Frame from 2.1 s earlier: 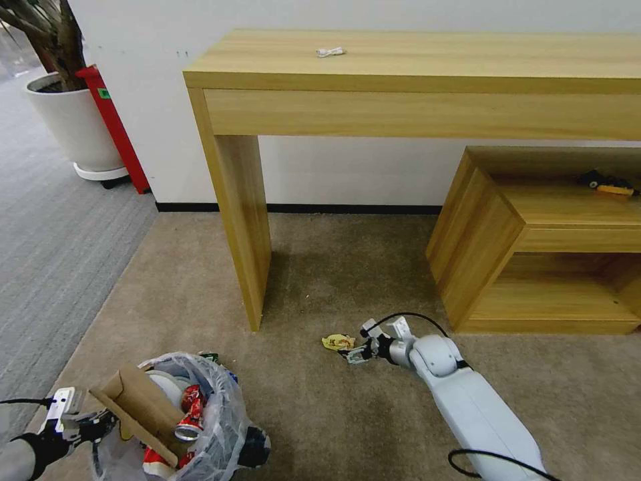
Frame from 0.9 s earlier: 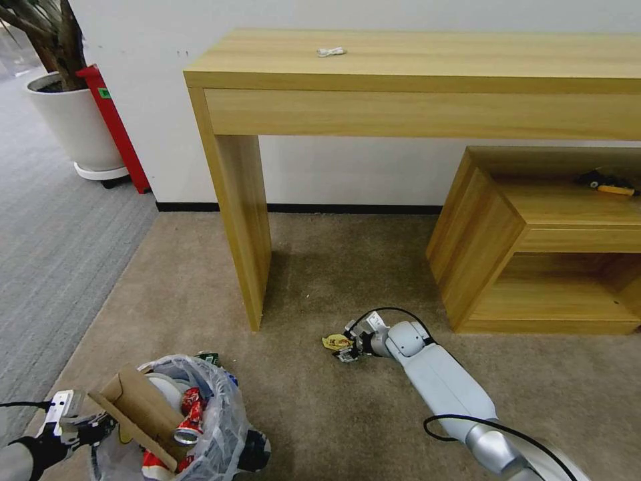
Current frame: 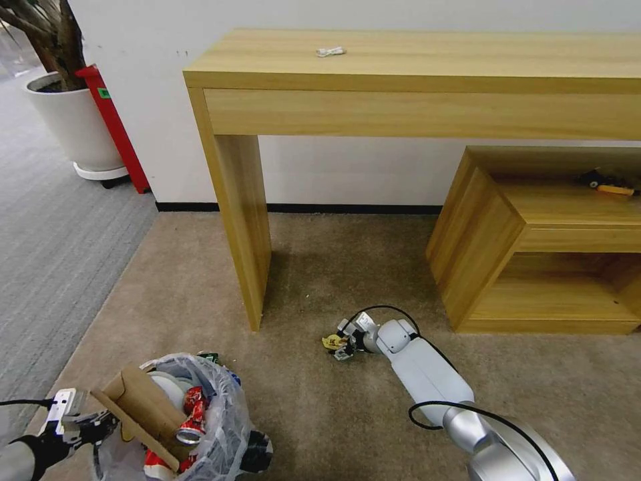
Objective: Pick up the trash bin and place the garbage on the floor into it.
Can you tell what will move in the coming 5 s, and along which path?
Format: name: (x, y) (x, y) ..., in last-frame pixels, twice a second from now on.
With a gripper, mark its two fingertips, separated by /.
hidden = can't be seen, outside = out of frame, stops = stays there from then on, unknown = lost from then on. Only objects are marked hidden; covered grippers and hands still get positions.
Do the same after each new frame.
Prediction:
trash bin with plastic liner: (177, 427) (180, 424) (199, 396) (218, 368) (240, 346) (275, 332) (278, 335) (273, 338) (264, 343) (246, 349) (222, 360)
yellow snack wrapper: (337, 343) (340, 337) (334, 299) (329, 261) (310, 234) (271, 244) (263, 275) (259, 291) (253, 295) (241, 314) (224, 336)
robot's left gripper: (135, 408)/(135, 408) (138, 405)/(138, 405) (147, 385)/(147, 385) (174, 333)/(174, 333) (204, 314)/(204, 314) (239, 298)/(239, 298) (240, 305)/(240, 305) (237, 307)/(237, 307) (224, 312)/(224, 312) (211, 318)/(211, 318) (187, 328)/(188, 328)
robot's right gripper: (345, 332)/(331, 351) (345, 338)/(340, 345) (344, 319)/(344, 320) (337, 270)/(337, 270) (296, 232)/(296, 232) (261, 245)/(261, 245) (262, 288)/(262, 288) (259, 300)/(254, 304) (270, 284)/(249, 304) (286, 249)/(254, 274) (368, 237)/(332, 253)

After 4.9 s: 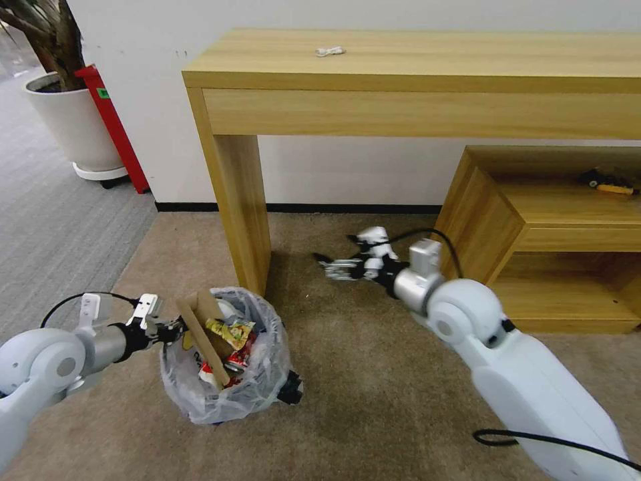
trash bin with plastic liner: (227, 356) (198, 378) (162, 425) (158, 437) (164, 438) (167, 435) (168, 431) (168, 428) (170, 426) stops
yellow snack wrapper: (230, 333) (196, 350) (170, 411) (164, 423) (169, 424) (172, 421) (173, 417) (173, 414) (175, 412) stops
clear plastic bottle with green label: hidden hidden (201, 377) (201, 377) (205, 377) (225, 377) (247, 376) (281, 376) (300, 376) stops
robot's left gripper: (196, 324)/(196, 324) (161, 351)/(161, 351) (128, 398)/(129, 398) (119, 414)/(119, 414) (126, 414)/(126, 414) (128, 411)/(129, 411) (130, 406)/(130, 406) (131, 402)/(131, 402) (133, 401)/(134, 401) stops
robot's right gripper: (349, 236)/(314, 254) (403, 239)/(366, 251) (408, 262)/(367, 271) (422, 271)/(379, 277) (413, 278)/(371, 287) (405, 283)/(363, 293) (393, 288)/(352, 299) (386, 292)/(345, 303) (378, 297)/(339, 309) (354, 334)/(321, 342) (333, 366)/(303, 374)

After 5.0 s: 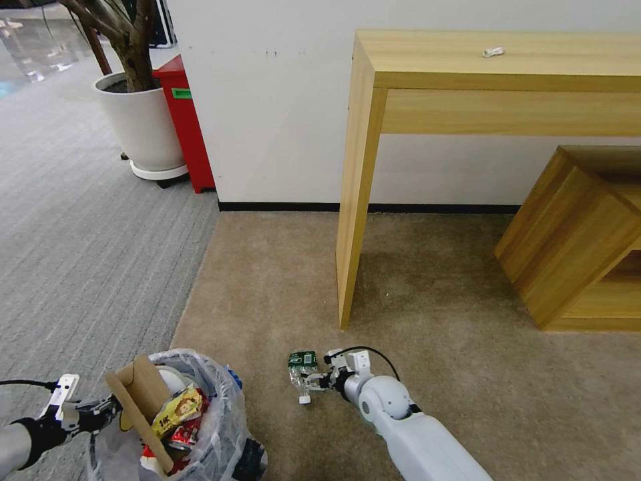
trash bin with plastic liner: (172, 424) (171, 421) (170, 418) (171, 416) (174, 414) (178, 412) (185, 402) (196, 376) (213, 352) (235, 348) (243, 346)
yellow snack wrapper: (178, 410) (177, 408) (176, 405) (176, 404) (179, 402) (183, 401) (189, 387) (202, 356) (218, 334) (241, 329) (248, 328)
clear plastic bottle with green label: (303, 376) (303, 376) (303, 376) (300, 376) (298, 376) (300, 371) (307, 344) (303, 281) (271, 242) (222, 267) (222, 286)
robot's left gripper: (136, 399)/(136, 399) (135, 396)/(135, 396) (133, 394)/(134, 394) (134, 390)/(134, 390) (137, 389)/(138, 389) (141, 389)/(141, 389) (148, 377)/(148, 377) (168, 333)/(168, 333) (182, 316)/(182, 316) (206, 313)/(206, 313) (217, 306)/(217, 306)
robot's right gripper: (333, 366)/(303, 374) (320, 375)/(290, 382) (314, 370)/(285, 376) (311, 361)/(283, 367) (301, 363)/(281, 367) (293, 364)/(289, 365) (301, 340)/(301, 340) (297, 257)/(297, 257) (251, 217)/(251, 217) (193, 266)/(193, 266) (210, 287)/(209, 288)

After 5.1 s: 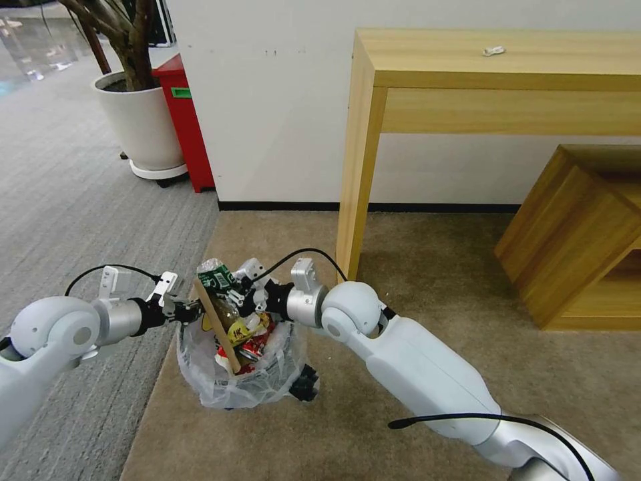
trash bin with plastic liner: (244, 346) (242, 343) (239, 351) (235, 360) (228, 360) (219, 354) (215, 352) (213, 362) (214, 366) (215, 370) (216, 372)
yellow snack wrapper: (248, 328) (244, 329) (241, 338) (238, 347) (231, 347) (222, 340) (216, 338) (215, 349) (216, 352) (217, 356) (222, 357)
clear plastic bottle with green label: (224, 290) (221, 297) (218, 308) (216, 319) (210, 320) (204, 314) (199, 312) (197, 323) (199, 326) (201, 330) (207, 329)
robot's left gripper: (216, 307)/(217, 307) (213, 304)/(213, 304) (201, 321)/(201, 321) (203, 329)/(203, 329) (197, 333)/(197, 333) (185, 328)/(185, 328) (181, 328)/(181, 328) (181, 338)/(181, 338) (181, 346)/(182, 346) (183, 346)/(183, 346) (178, 346)/(188, 347)
robot's right gripper: (210, 290)/(210, 291) (224, 283)/(208, 300) (264, 247)/(229, 274) (350, 247)/(314, 267) (424, 268)/(383, 286) (466, 307)/(421, 329) (449, 297)/(404, 314) (437, 293)/(393, 310) (434, 293)/(389, 310) (431, 294)/(387, 310) (428, 297)/(385, 311)

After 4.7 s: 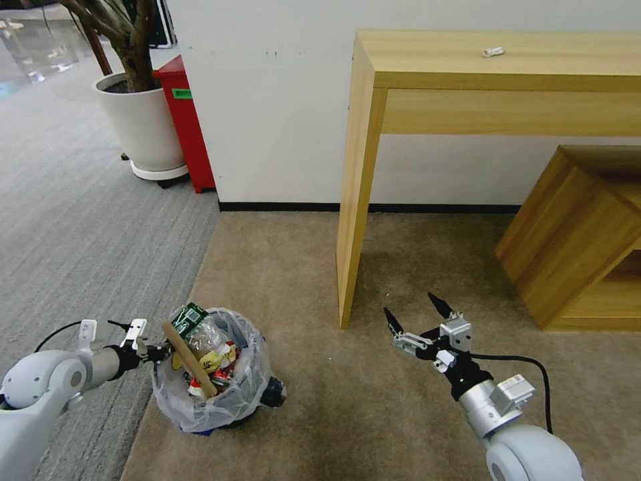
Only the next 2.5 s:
clear plastic bottle with green label: (201, 332) (211, 327) (220, 322) stops
robot's left gripper: (181, 347)/(184, 347) (173, 345)/(192, 346) (160, 340)/(191, 341) (142, 333)/(174, 331) (97, 307)/(137, 299) (77, 347)/(133, 341)
robot's right gripper: (430, 295)/(386, 310) (426, 298)/(383, 312) (426, 296)/(383, 310) (425, 294)/(382, 307) (456, 305)/(407, 313) (493, 316)/(430, 324)

